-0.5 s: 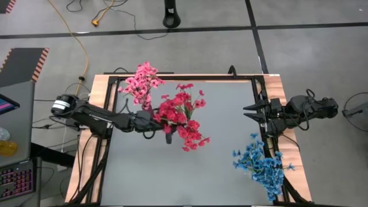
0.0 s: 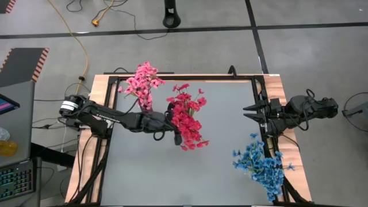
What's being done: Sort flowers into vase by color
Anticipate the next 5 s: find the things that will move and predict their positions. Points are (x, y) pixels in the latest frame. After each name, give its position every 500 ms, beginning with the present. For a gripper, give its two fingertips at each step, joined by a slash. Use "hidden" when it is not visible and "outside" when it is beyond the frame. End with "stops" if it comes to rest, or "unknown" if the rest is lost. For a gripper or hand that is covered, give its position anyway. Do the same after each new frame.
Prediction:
robot's left gripper: (193, 119)/(194, 124) (190, 119)/(192, 128) (180, 116)/(182, 125) (172, 114)/(173, 124) (160, 113)/(160, 123) (144, 116)/(142, 127) (141, 124)/(140, 129) (140, 118)/(140, 118) (141, 115)/(141, 115) (142, 110)/(142, 110) (143, 111)/(143, 111)
robot's right gripper: (243, 115)/(242, 109) (243, 114)/(242, 109) (243, 114)/(242, 109) (243, 114)/(242, 109) (247, 111)/(246, 106) (253, 108)/(252, 102) (247, 111)/(247, 111) (243, 118)/(243, 117) (237, 121)/(237, 120) (235, 114)/(235, 114) (232, 110)/(233, 109)

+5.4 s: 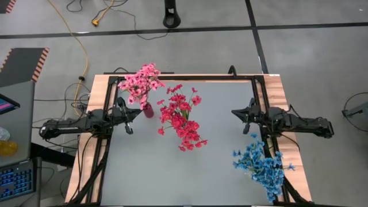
robot's left gripper: (143, 110)/(143, 110) (143, 110)/(143, 110) (143, 113)/(143, 113) (144, 119)/(144, 119) stops

